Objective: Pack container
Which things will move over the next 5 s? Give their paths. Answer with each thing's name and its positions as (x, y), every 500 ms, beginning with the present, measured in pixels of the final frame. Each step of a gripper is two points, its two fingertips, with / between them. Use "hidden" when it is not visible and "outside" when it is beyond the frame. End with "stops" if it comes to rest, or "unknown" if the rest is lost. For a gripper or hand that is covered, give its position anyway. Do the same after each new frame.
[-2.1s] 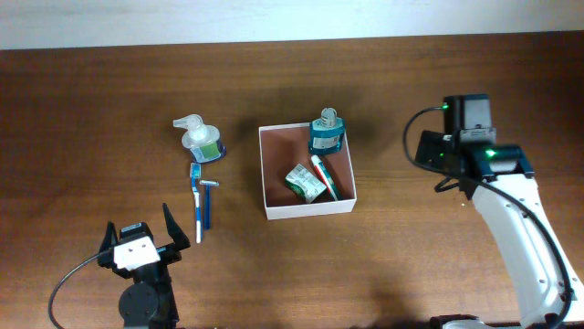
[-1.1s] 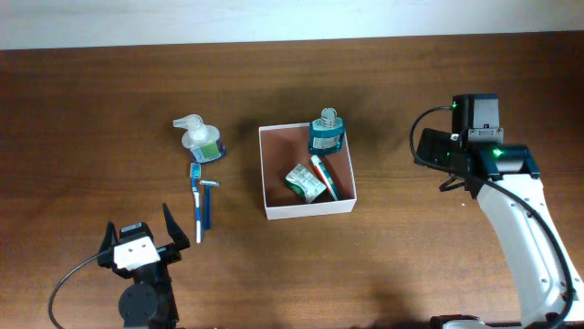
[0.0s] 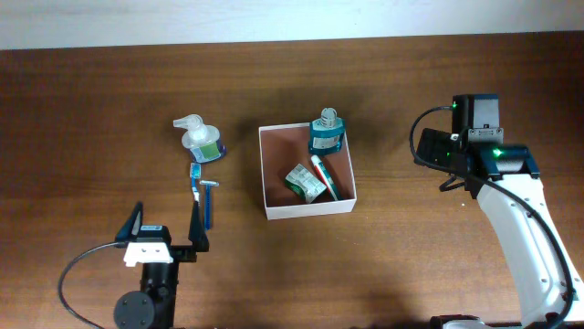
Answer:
robot's left gripper: (142, 201)/(194, 201) (124, 153)/(180, 151) (173, 126)/(216, 125) (162, 137)/(201, 117) (176, 143)/(208, 114) (187, 141)/(217, 118) (182, 141)/(214, 122) (187, 124)/(212, 113) (190, 122)/(207, 115) (191, 120)/(205, 114) (190, 116)/(206, 113)

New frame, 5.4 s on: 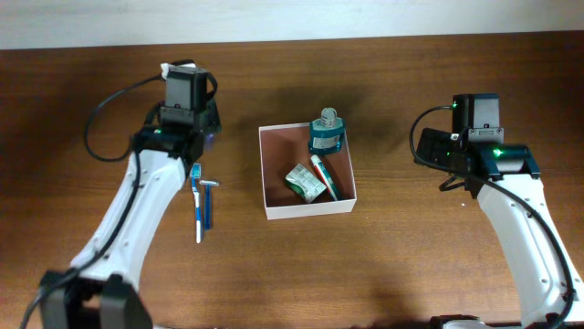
clear soap pump bottle: (202, 127) (232, 121) (262, 114) (278, 119) (285, 121) (285, 122) (283, 122) (280, 124) (276, 129) (275, 131) (274, 133)
robot's left gripper: (184, 106)/(200, 103) (199, 86)/(216, 86) (260, 93)/(275, 101) (278, 99)/(292, 107) (282, 101)/(295, 109) (279, 104)/(292, 111) (278, 102)/(292, 109) (275, 104)/(289, 111) (272, 108)/(286, 115) (270, 110)/(284, 117) (269, 114)/(282, 120)

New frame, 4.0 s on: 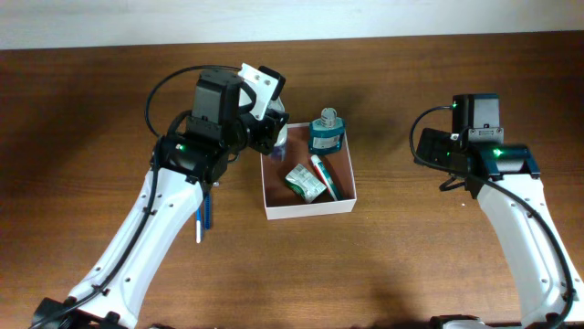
clear soap pump bottle: (276, 129) (275, 131) (274, 133) (274, 136) (273, 139) stops
robot's left gripper: (272, 108)/(286, 115) (270, 110)/(284, 117) (269, 114)/(282, 120) (268, 120)/(281, 126) (269, 123)/(282, 128) (261, 118)/(288, 130) (257, 104)/(286, 117) (195, 119)/(234, 121) (193, 167)/(211, 164) (201, 183)/(213, 181) (205, 193)/(222, 191)

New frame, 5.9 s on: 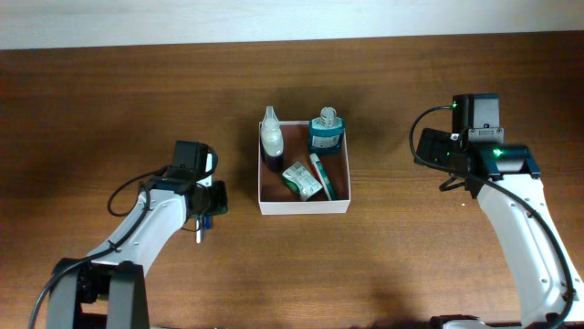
blue disposable razor: (208, 203) (208, 203) (209, 203) (229, 196) (264, 182) (298, 168) (313, 161) (323, 154) stops
robot's left gripper: (206, 204)/(222, 202) (203, 209)/(217, 206) (207, 206)/(209, 206) (209, 161)/(211, 161) (276, 161)/(278, 163) (292, 153)/(309, 172) (246, 154)/(282, 178) (195, 188)/(235, 192) (189, 188)/(229, 192) (180, 205)/(218, 201) (190, 200)/(204, 196)

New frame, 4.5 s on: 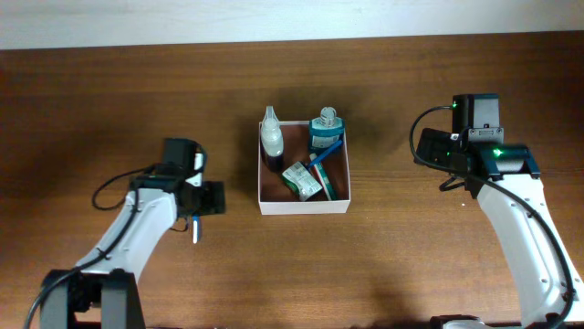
blue and white toothbrush: (195, 203) (195, 203) (200, 202) (229, 168) (296, 163) (304, 160) (311, 170) (318, 178) stops
robot's left gripper: (180, 205)/(218, 201) (190, 200)/(204, 196) (201, 199)/(202, 199) (228, 161)/(230, 162) (304, 157)/(305, 159) (302, 158)/(304, 160) (292, 146)/(317, 175) (212, 123)/(258, 135) (140, 140)/(189, 131) (143, 158)/(192, 149) (143, 158)/(192, 150)
robot's right gripper: (427, 146)/(474, 158) (427, 146)/(474, 158) (427, 146)/(474, 158) (427, 146)/(474, 158) (427, 146)/(474, 158) (427, 146)/(474, 158) (427, 146)/(474, 158) (427, 146)/(474, 158) (427, 146)/(474, 158) (427, 146)/(474, 158) (424, 135)/(470, 147)

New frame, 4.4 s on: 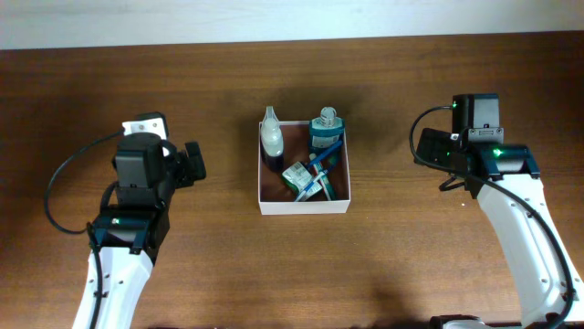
robot's left gripper: (143, 155)/(191, 147) (143, 158)/(192, 150) (143, 159)/(192, 150) (143, 159)/(192, 150) (143, 159)/(192, 150) (143, 159)/(192, 150) (143, 159)/(192, 150) (143, 159)/(192, 150) (143, 160)/(192, 152) (122, 192)/(175, 180) (129, 222)/(178, 209)
robot's right gripper: (427, 146)/(474, 158) (426, 145)/(473, 157) (434, 122)/(483, 128) (435, 174)/(483, 178) (416, 191)/(462, 190) (404, 202)/(451, 196) stops

